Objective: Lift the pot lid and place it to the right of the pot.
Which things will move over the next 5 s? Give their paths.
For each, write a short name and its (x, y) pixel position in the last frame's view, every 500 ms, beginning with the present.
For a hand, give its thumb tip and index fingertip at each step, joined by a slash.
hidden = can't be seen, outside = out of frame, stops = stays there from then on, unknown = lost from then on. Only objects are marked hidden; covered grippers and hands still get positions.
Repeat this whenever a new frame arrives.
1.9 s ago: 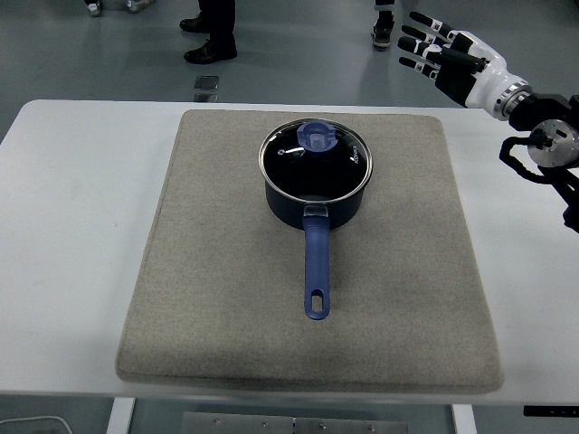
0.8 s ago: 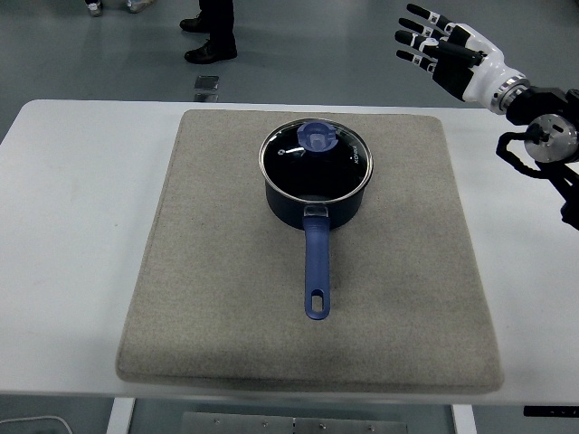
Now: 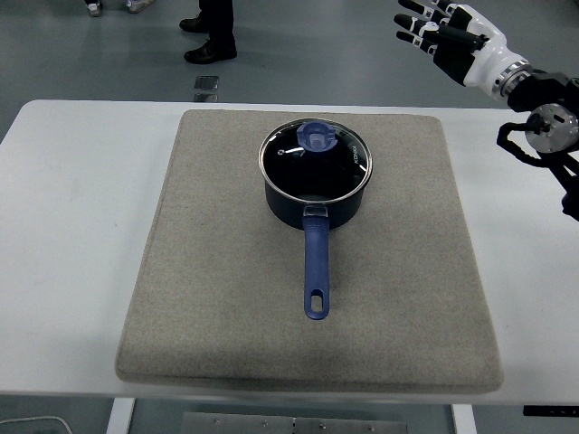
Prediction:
white and black robot hand: (395, 18)/(408, 0) (344, 39)/(350, 1) (329, 106)/(306, 45) (338, 142)/(298, 94) (330, 158)/(278, 120) (336, 159)/(286, 125) (340, 155)/(291, 121) (334, 151)/(284, 116) (332, 155)/(289, 128) (331, 156)/(290, 132) (332, 156)/(293, 133)

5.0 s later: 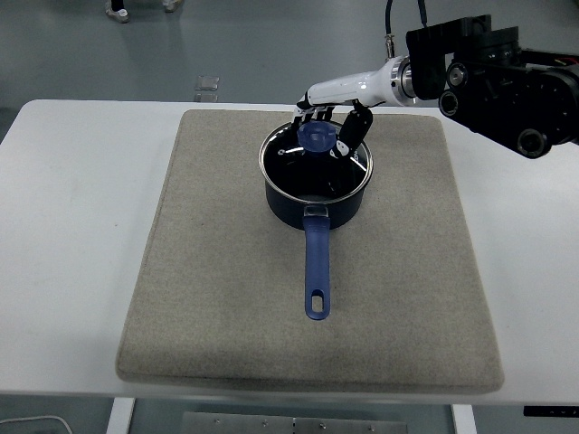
glass pot lid with blue knob: (316, 159) (317, 158) (322, 149) (347, 135) (398, 127) (448, 138) (439, 159) (424, 173) (419, 176) stops
white and black robot hand: (332, 156)/(293, 133) (332, 154)/(294, 131) (339, 143)/(300, 121) (359, 130)/(325, 106) (404, 122)/(378, 97) (452, 134)/(431, 108) (442, 156)/(423, 129) (427, 170)/(408, 145) (424, 176)/(401, 137) (429, 171)/(402, 126) (411, 129)/(394, 77)

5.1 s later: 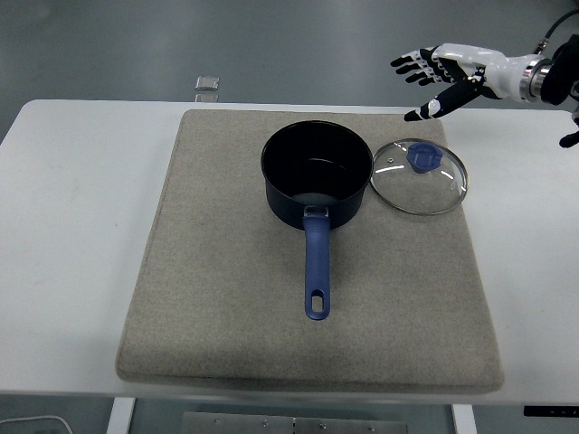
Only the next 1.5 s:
white and black robot hand: (405, 118)/(392, 64) (393, 67)/(401, 21) (391, 61)/(405, 32) (394, 54)/(407, 26)

